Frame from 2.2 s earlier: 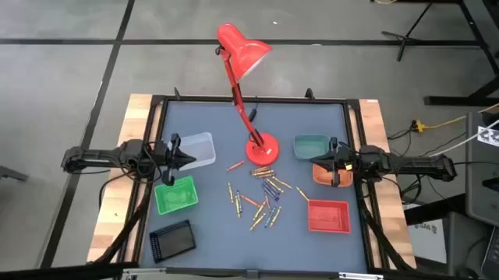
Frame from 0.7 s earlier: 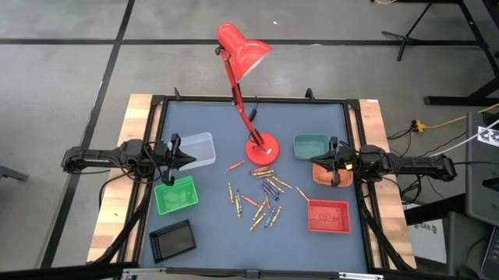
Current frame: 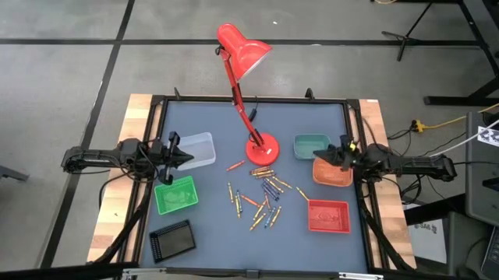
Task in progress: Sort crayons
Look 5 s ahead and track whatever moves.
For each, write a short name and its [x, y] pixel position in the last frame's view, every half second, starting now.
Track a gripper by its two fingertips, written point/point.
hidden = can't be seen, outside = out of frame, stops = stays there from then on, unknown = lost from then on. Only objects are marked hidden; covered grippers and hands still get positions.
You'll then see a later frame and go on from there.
robot's left gripper: [194, 157]/[194, 157] [194, 157]/[194, 157] [194, 157]/[194, 157] [194, 157]/[194, 157] [194, 157]/[194, 157] [194, 157]/[194, 157] [194, 157]/[194, 157] [194, 157]/[194, 157] [194, 157]/[194, 157] [194, 156]/[194, 156] [197, 145]/[197, 145]
robot's right gripper: [314, 151]/[314, 151] [326, 136]/[326, 136] [306, 133]/[305, 131] [277, 162]/[278, 156] [278, 178]/[280, 173] [279, 184]/[281, 177] [281, 184]/[284, 177] [282, 182]/[283, 178] [283, 181]/[283, 180] [285, 179]/[286, 178] [304, 158]/[304, 157]

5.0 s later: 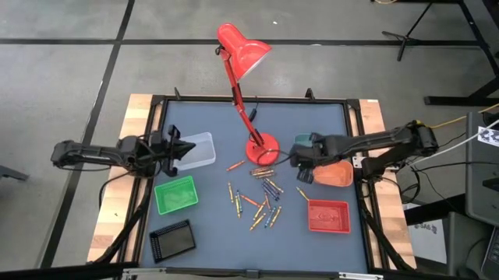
robot's left gripper: [197, 145]/[197, 145] [222, 143]/[222, 143] [247, 145]/[247, 146] [251, 143]/[253, 149] [243, 155]/[245, 160] [240, 161]/[242, 166] [238, 163]/[240, 168] [239, 165]/[240, 166] [241, 162]/[241, 162] [216, 152]/[216, 152] [194, 154]/[195, 154]
robot's right gripper: [304, 158]/[304, 157] [313, 140]/[314, 139] [316, 146]/[317, 145] [316, 149]/[318, 143] [311, 153]/[313, 146] [299, 155]/[302, 149] [294, 156]/[297, 150] [294, 156]/[297, 150] [292, 167]/[293, 161] [289, 175]/[292, 168] [289, 176]/[292, 169]

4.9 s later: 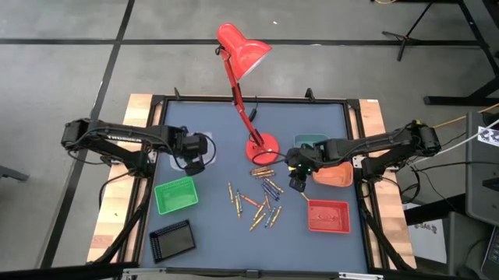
yellow crayon: [302, 194] [302, 194] [302, 194] [302, 194] [302, 194] [302, 194] [302, 192] hidden hidden hidden [306, 142]
robot's left gripper: [196, 153]/[196, 153] [194, 152]/[196, 157] [204, 151]/[206, 156] [205, 151]/[207, 156] [206, 151]/[208, 155] [212, 150]/[214, 154] [225, 146]/[227, 150] [231, 150]/[233, 154] [239, 156]/[240, 161] [239, 158]/[240, 163] [252, 175]/[253, 180]
robot's right gripper: [289, 176]/[292, 169] [289, 176]/[292, 169] [293, 179]/[298, 173] [296, 189]/[300, 183] [299, 196]/[302, 190] [300, 193]/[301, 192] [299, 194]/[299, 193] [295, 184]/[296, 183] [304, 146]/[305, 145] [309, 141]/[309, 140] [309, 142]/[310, 137]

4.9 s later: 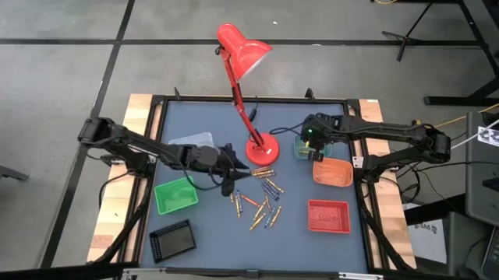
red-orange crayon: [250, 201] [250, 201] [250, 201] [250, 201] [251, 200] [252, 199] [254, 197] [257, 184] [235, 156] [203, 152] [193, 155]
robot's left gripper: [251, 170]/[251, 176] [251, 189]/[250, 194] [248, 193]/[247, 198] [247, 195]/[246, 200] [246, 197]/[244, 202] [245, 199]/[245, 200] [249, 198]/[248, 198] [253, 184]/[253, 184] [229, 156]/[229, 157] [196, 153]/[196, 153] [182, 154]/[182, 155]
robot's right gripper: [309, 142]/[310, 137] [309, 142]/[310, 137] [309, 142]/[310, 136] [309, 142]/[310, 136] [309, 142]/[310, 136] [309, 142]/[310, 136] [309, 142]/[310, 136] [308, 142]/[310, 136] [300, 146]/[301, 141] [287, 157]/[288, 152] [276, 169]/[277, 163]

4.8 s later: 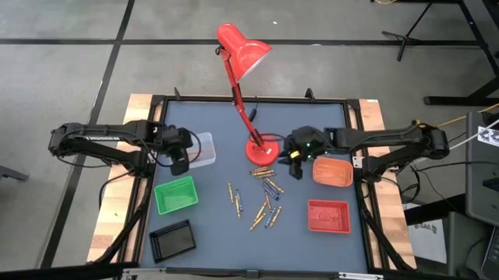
red-orange crayon: [194, 154] [192, 156] [192, 158] [193, 159] [193, 159] [193, 159] [193, 159] [180, 156] hidden hidden hidden
robot's left gripper: [186, 154]/[186, 155] [182, 150]/[183, 153] [187, 148]/[189, 154] [190, 149]/[192, 154] [190, 149]/[192, 154] [190, 149]/[192, 154] [195, 147]/[198, 153] [211, 147]/[213, 152] [221, 157]/[222, 164] [232, 167]/[232, 173] [237, 168]/[237, 175]
robot's right gripper: [278, 162]/[278, 157] [275, 176]/[277, 171] [276, 183]/[277, 178] [277, 186]/[278, 181] [277, 188]/[279, 183] [276, 187]/[278, 182] [277, 187]/[278, 182] [277, 186]/[279, 182] [278, 184]/[278, 183] [281, 181]/[281, 180] [304, 164]/[305, 163]

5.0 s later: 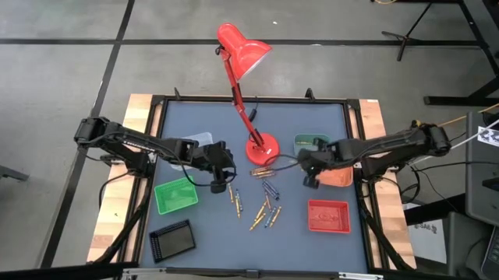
blue crayon: [239, 201] [239, 201] [239, 201] [239, 201] [239, 201] [239, 201] [241, 201] [250, 200] [259, 199] stops
robot's left gripper: [237, 168]/[237, 175] [241, 168]/[241, 174] [242, 167]/[242, 174] [242, 180]/[240, 186] [237, 189]/[233, 194] [233, 187]/[229, 191] [230, 189]/[226, 192] [227, 191]/[227, 191] [233, 187]/[233, 187] [227, 181]/[227, 181] [183, 194]/[184, 194]
robot's right gripper: [304, 164]/[305, 163] [318, 143]/[318, 142] [319, 143]/[319, 138] [312, 141]/[313, 136] [310, 144]/[312, 139] stops

